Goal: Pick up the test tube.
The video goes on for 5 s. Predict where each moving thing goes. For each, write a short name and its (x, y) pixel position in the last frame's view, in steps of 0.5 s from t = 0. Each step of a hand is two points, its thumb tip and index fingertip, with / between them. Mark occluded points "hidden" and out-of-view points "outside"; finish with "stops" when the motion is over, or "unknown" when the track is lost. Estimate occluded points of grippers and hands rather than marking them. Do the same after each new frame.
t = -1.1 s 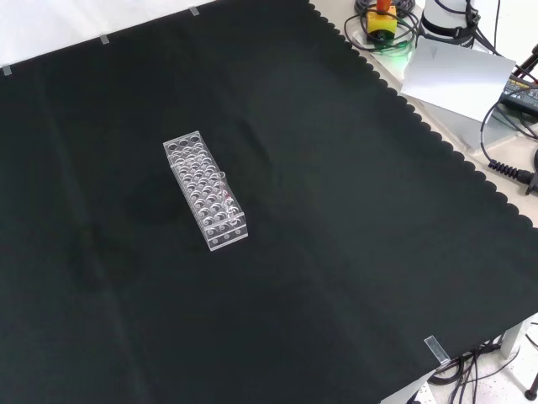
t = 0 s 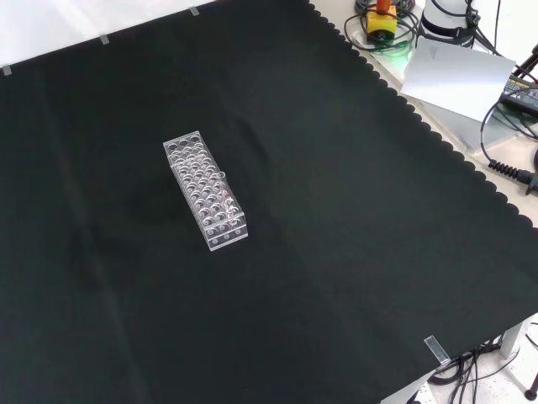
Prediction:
white and black robot hand: outside outside (264, 50)/(194, 45) (258, 89)/(191, 90) (253, 124)/(191, 130) (250, 152)/(197, 165) (247, 162)/(198, 176) (244, 168)/(198, 181) (242, 173)/(200, 183) (242, 177)/(204, 185) (245, 182)/(209, 191)

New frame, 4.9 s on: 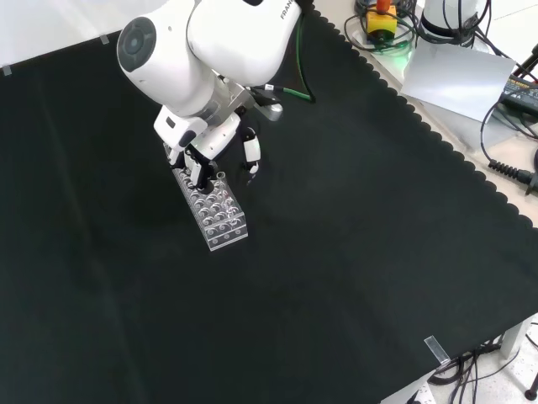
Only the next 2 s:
white and black robot hand: (245, 181)/(208, 190) (245, 188)/(214, 194) (240, 191)/(219, 194) (236, 189)/(215, 190) (229, 185)/(208, 187)

